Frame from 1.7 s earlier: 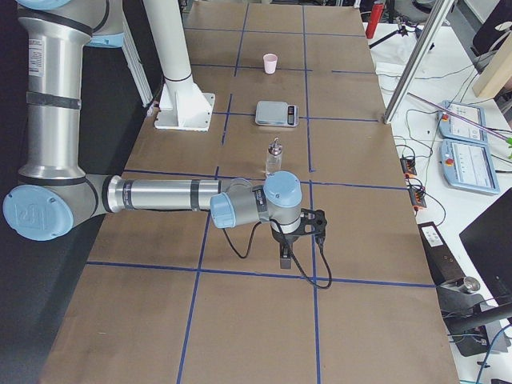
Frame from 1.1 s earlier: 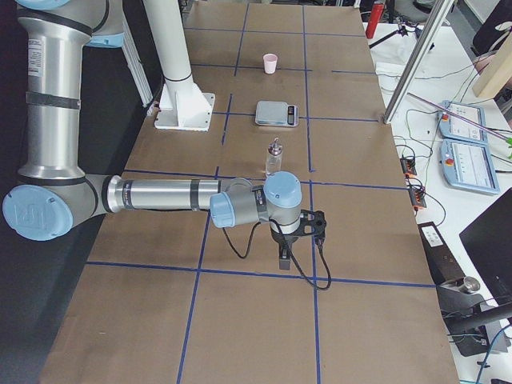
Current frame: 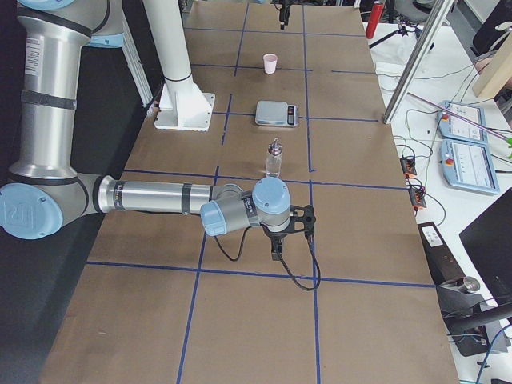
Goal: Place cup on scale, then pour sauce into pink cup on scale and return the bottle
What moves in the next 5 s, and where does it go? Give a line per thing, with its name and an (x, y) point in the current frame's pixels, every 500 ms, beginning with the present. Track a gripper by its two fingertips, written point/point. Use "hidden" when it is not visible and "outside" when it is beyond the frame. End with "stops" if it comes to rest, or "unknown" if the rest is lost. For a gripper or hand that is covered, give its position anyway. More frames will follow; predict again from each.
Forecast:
pink cup: (270, 63) (270, 63) (270, 63) (270, 63) (270, 63) (270, 63) (273, 76) (276, 90) (273, 98) (272, 103) (272, 104)
robot's left gripper: (285, 30)/(281, 34) (271, 45)/(269, 50) (271, 49)/(270, 55) (270, 54)/(269, 60) (267, 61)/(266, 64) (267, 63)/(267, 63) (277, 70)/(277, 70) (272, 89)/(272, 89) (270, 98)/(270, 98) stops
robot's right gripper: (279, 226)/(279, 253) (276, 213)/(280, 239) (277, 203)/(281, 228) (275, 201)/(278, 226) (273, 202)/(277, 227) (273, 201)/(277, 225) (273, 189)/(278, 214) (268, 173)/(273, 196) (267, 158)/(270, 181) (265, 147)/(267, 170) (265, 139)/(267, 161)

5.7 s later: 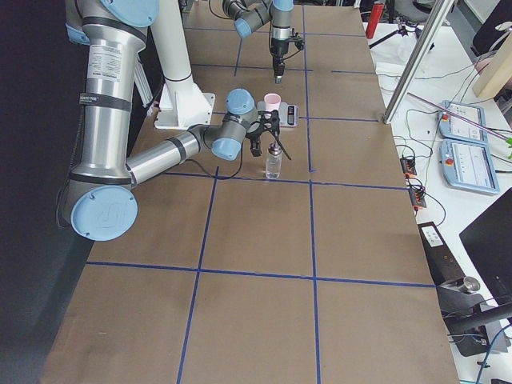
robot's left gripper: (275, 83)/(277, 86) (277, 81)/(279, 84) (281, 78)/(283, 82) (283, 76)/(286, 80) stops
robot's right gripper: (258, 133)/(259, 154) (249, 148)/(251, 166) (256, 148)/(257, 164) (261, 149)/(262, 165) (263, 149)/(264, 165) (264, 150)/(266, 166) (265, 152)/(267, 168) (269, 155)/(270, 171) (273, 155)/(274, 170) (276, 155)/(276, 170) (278, 156)/(279, 171)

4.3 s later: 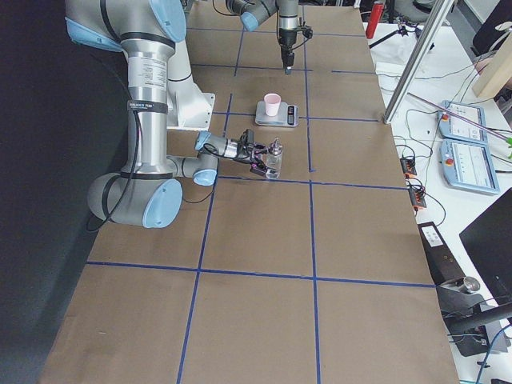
clear glass sauce bottle with metal spout: (274, 160) (274, 154) (275, 149) (276, 143) (278, 133) (281, 125) (282, 118) (282, 118) (281, 117) (281, 114) (280, 111)
robot's left gripper: (285, 74)/(287, 78) (285, 74)/(287, 77) (284, 74)/(287, 77) (285, 73)/(287, 76) (288, 69)/(290, 72) (294, 60)/(297, 62) (300, 54)/(302, 56) (300, 53)/(302, 56) (298, 53)/(301, 56) stops
robot's right gripper: (275, 156)/(276, 171) (277, 156)/(277, 171) (281, 154)/(281, 166) (280, 140)/(281, 152) (281, 133)/(283, 143) (286, 126)/(288, 131) (287, 122)/(291, 121) (288, 122)/(292, 116) (284, 120)/(287, 111) (284, 117)/(286, 105) (285, 115)/(287, 102)

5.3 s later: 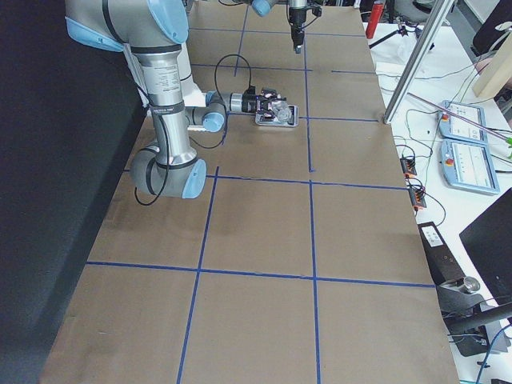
clear glass sauce bottle with metal spout: (280, 109) (280, 108) (280, 108) (278, 111) (276, 113) (275, 115) (274, 117) (274, 142) (275, 151) (277, 157) (277, 158)
robot's left gripper: (295, 55)/(297, 57) (295, 55)/(297, 58) (295, 55)/(297, 57) (293, 55)/(295, 57) (293, 54)/(296, 56) (294, 54)/(296, 56) (296, 53)/(298, 56) (298, 53)/(300, 55) (303, 43)/(307, 47) (315, 13)/(316, 20) outside/(309, 7)
robot's right gripper: (285, 115)/(287, 101) (286, 113)/(287, 100) (286, 113)/(287, 99) (284, 117)/(287, 107) (281, 114)/(284, 112) (281, 105)/(283, 111) (282, 113)/(281, 123) (281, 139)/(281, 151) (283, 150)/(282, 162) (284, 155)/(283, 166) (284, 157)/(284, 168)

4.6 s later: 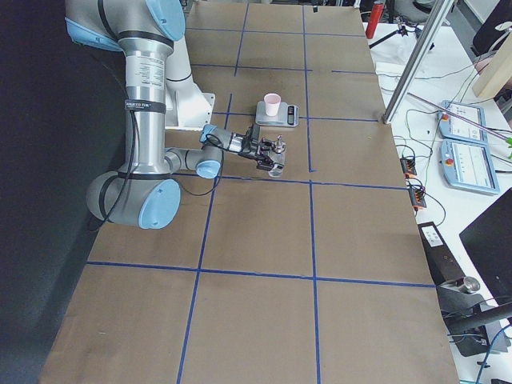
robot's left gripper: (315, 10)/(315, 17) outside/(308, 7) stops
robot's right gripper: (284, 155)/(283, 167) (284, 157)/(284, 168) (285, 158)/(284, 169) (284, 158)/(284, 170) (281, 153)/(280, 169) (267, 153)/(267, 169) (256, 167)/(257, 185) (253, 186)/(256, 207) (273, 207)/(277, 229) (326, 207)/(331, 231) (361, 208)/(369, 233)

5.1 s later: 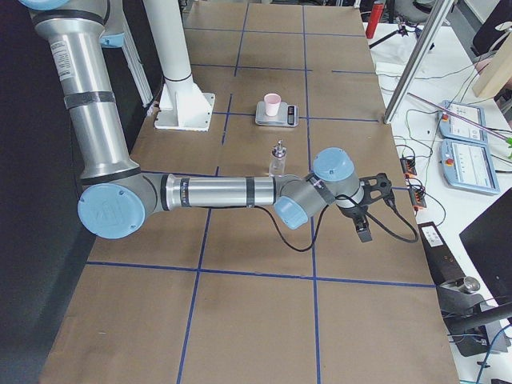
robot's left gripper: outside/(306, 4) outside/(301, 1) outside/(294, 2) stops
robot's right gripper: (358, 215)/(366, 241) (332, 225)/(341, 252) (302, 232)/(309, 260) (292, 241)/(298, 269) (291, 239)/(296, 267) (288, 238)/(293, 267) (285, 241)/(289, 270) (285, 241)/(290, 270) (284, 241)/(289, 270) (279, 242)/(283, 270) (277, 243)/(280, 271)

